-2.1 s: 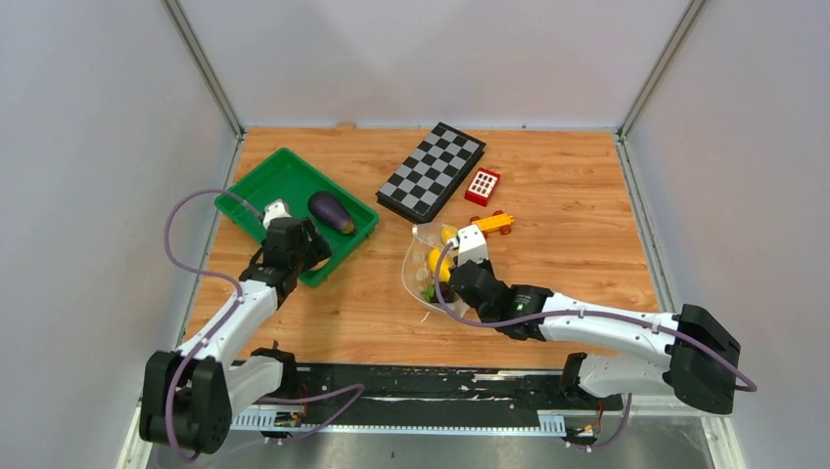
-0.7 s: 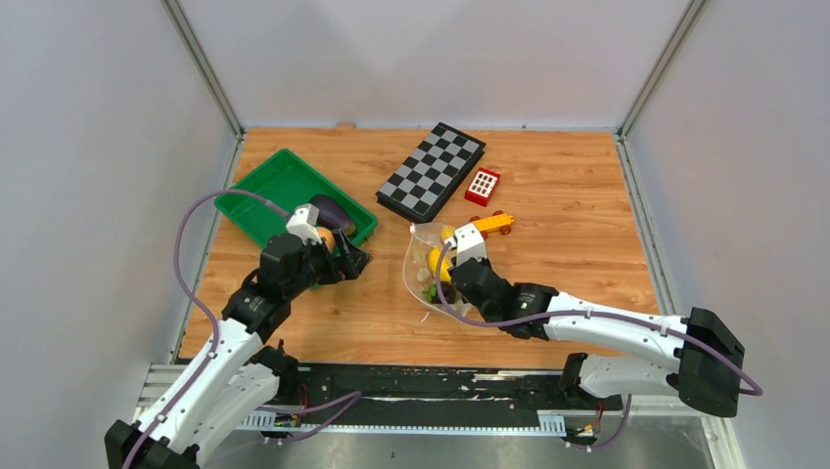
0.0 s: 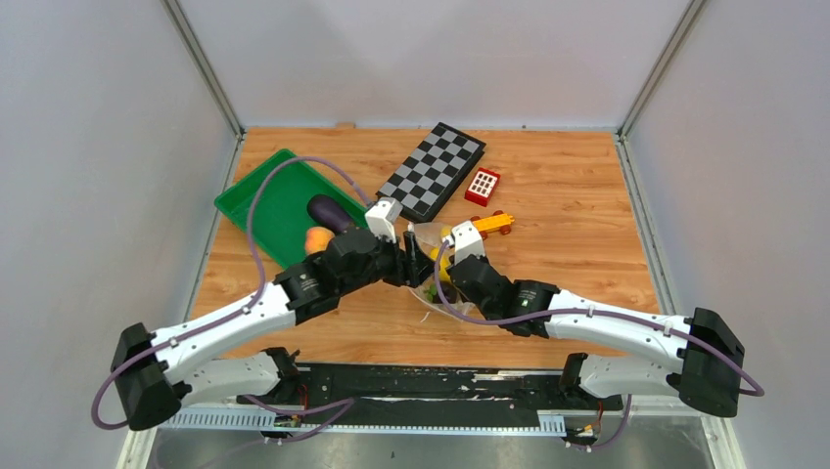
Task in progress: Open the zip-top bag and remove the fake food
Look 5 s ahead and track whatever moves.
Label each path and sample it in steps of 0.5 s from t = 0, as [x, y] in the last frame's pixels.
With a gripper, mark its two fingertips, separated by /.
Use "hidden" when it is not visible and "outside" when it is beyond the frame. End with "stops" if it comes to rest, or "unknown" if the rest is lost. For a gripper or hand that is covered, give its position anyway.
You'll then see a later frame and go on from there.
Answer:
robot's left gripper: [418, 260]/[438, 265] [429, 266]/[446, 268] [432, 282]/[453, 285] [430, 302]/[454, 307] [430, 295]/[453, 300] [412, 274]/[436, 279] [308, 245]/[335, 239] [292, 272]/[320, 266] [290, 273]/[325, 264] [311, 271]/[345, 263] [360, 262]/[390, 260]

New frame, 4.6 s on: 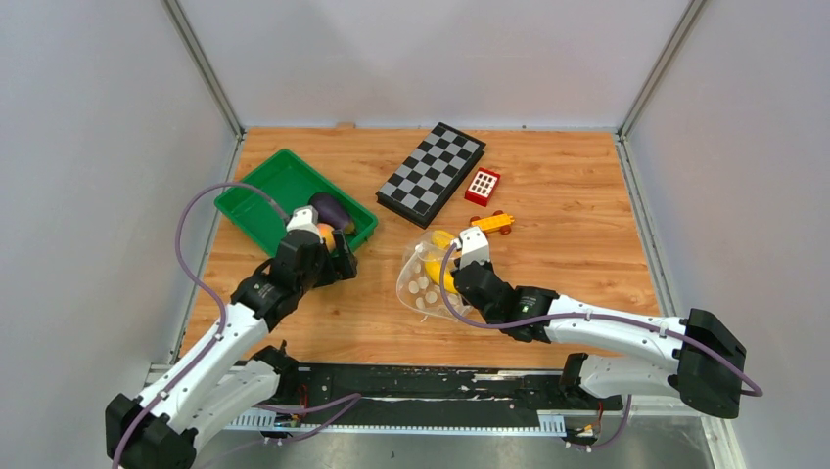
clear zip-top bag: [441, 275] [442, 272] [445, 272] [448, 273] [452, 273] [458, 272] stops
orange-yellow toy fruit: hidden hidden hidden hidden hidden hidden hidden [486, 273] [478, 280] [472, 284] [449, 281]
yellow toy mango: [441, 275] [444, 272] [448, 275] [449, 277] [452, 280] [455, 281] hidden [471, 280] [462, 283] stops
yellow toy corn: [446, 244] [447, 244] [447, 247] [445, 248] [445, 247] hidden hidden [475, 246] stops
robot's left gripper: [323, 267]/[356, 260] [376, 265]/[404, 265] [425, 261]/[445, 264] [435, 275]/[454, 274] [431, 266]/[453, 262] [448, 265]/[471, 262] [454, 268]/[476, 266] [452, 265]/[476, 263] [450, 265]/[474, 262] [458, 269]/[477, 266] [446, 269]/[461, 266]
robot's right gripper: [463, 274]/[464, 273] [463, 267]/[464, 266] [460, 268]/[461, 268] [460, 266]/[461, 266] [450, 268]/[451, 267] [455, 264]/[456, 263] [450, 257]/[471, 245] [505, 232]/[526, 232] [482, 254]/[498, 253] [474, 264]/[488, 263] [477, 262]/[492, 262]

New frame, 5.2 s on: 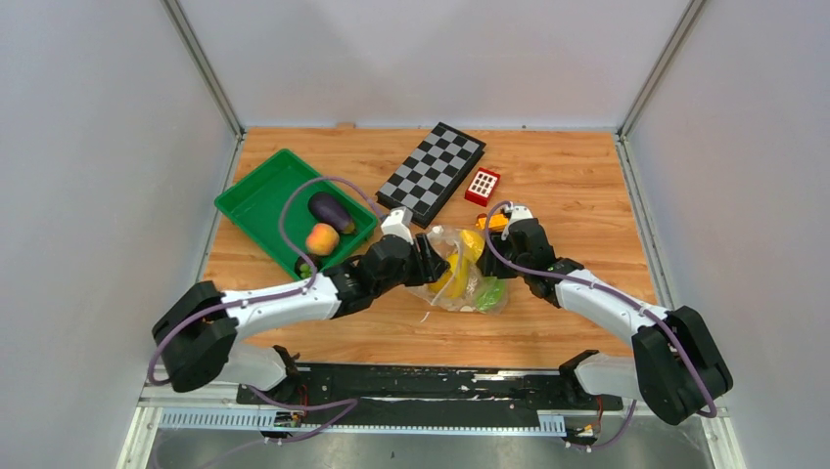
orange-yellow toy fruit: [438, 279] [363, 266] [294, 244] [287, 242] [281, 239] stops
robot's left gripper: [432, 266]/[448, 264] [349, 250]/[369, 247] [268, 237]/[286, 226] [272, 238]/[291, 229] [277, 241]/[306, 228] [322, 233]/[355, 224] [381, 260]/[412, 261] [417, 268]/[444, 272] [421, 267]/[447, 270] [430, 275]/[458, 277] [434, 278]/[463, 279]

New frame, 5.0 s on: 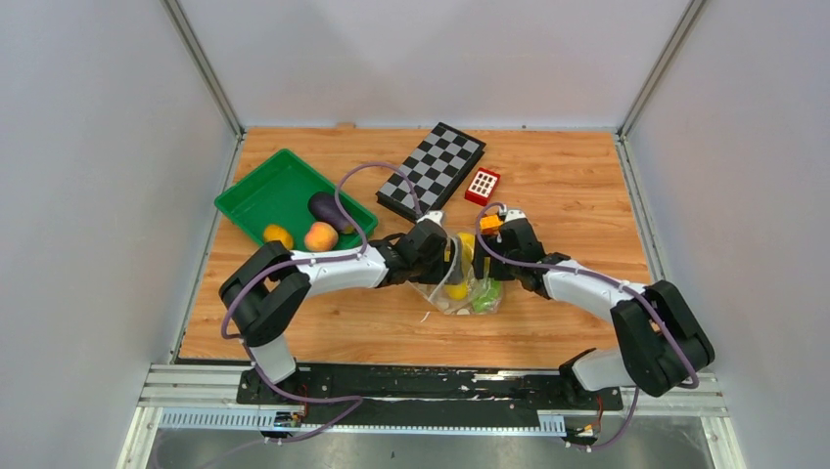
yellow toy mango: [456, 280] [449, 277] [425, 276] [386, 267] [304, 227] [291, 215] [293, 222] stops
robot's left gripper: [434, 277]/[463, 279] [435, 276]/[461, 276] [424, 268]/[446, 269] [376, 260]/[401, 262] [291, 228]/[315, 220] [279, 217]/[302, 214] [281, 226]/[307, 224] [277, 214]/[309, 211] [323, 238]/[356, 237] [379, 256]/[405, 257] [410, 262]/[422, 263]

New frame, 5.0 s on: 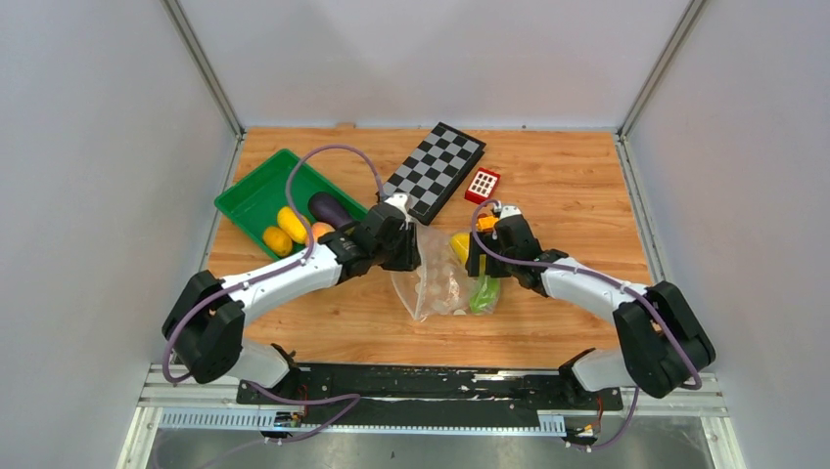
yellow toy corn: [464, 250] [466, 250] [467, 250] [450, 264] [442, 273] [444, 271] [446, 270] [445, 267] [412, 265] [351, 243] hidden
green toy vegetable: [484, 295] [484, 295] [484, 295] [467, 291] [458, 290] [456, 292] [456, 293] [455, 293] [459, 289] stops
robot's left gripper: [410, 261]/[421, 262] [412, 283]/[432, 283] [409, 289]/[430, 287] [409, 290]/[429, 287] [410, 292]/[431, 290] [415, 264]/[439, 273] [417, 269]/[438, 286] [424, 272]/[437, 283] [395, 270]/[411, 281] [334, 258]/[355, 262] [285, 223]/[305, 216]
robot's right gripper: [467, 265]/[497, 263] [475, 263]/[495, 262] [485, 267]/[487, 267] [470, 259]/[471, 258] [478, 269]/[479, 269] [479, 272]/[480, 272] [478, 273]/[479, 273] [478, 273]/[479, 273] [486, 271]/[487, 270] stops

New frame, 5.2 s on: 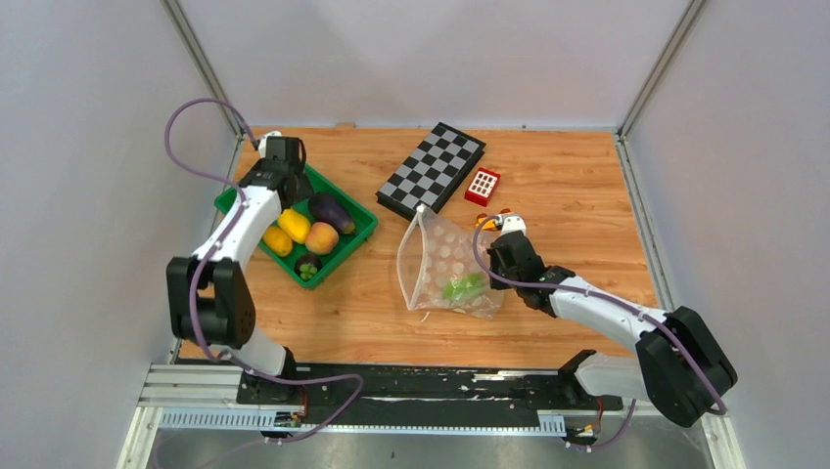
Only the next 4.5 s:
clear zip-top bag: [446, 266] [446, 266] [446, 266] [446, 266] [446, 266] [448, 267] [455, 273] [460, 278] stops
robot's left gripper: [285, 201]/[303, 193] [291, 204]/[308, 198] [290, 209]/[314, 200] [298, 221]/[325, 210] [358, 244]/[385, 243] [413, 260]/[427, 263] [436, 279]/[455, 287] [451, 285]/[471, 296] [448, 291]/[467, 300] [460, 295]/[477, 304]

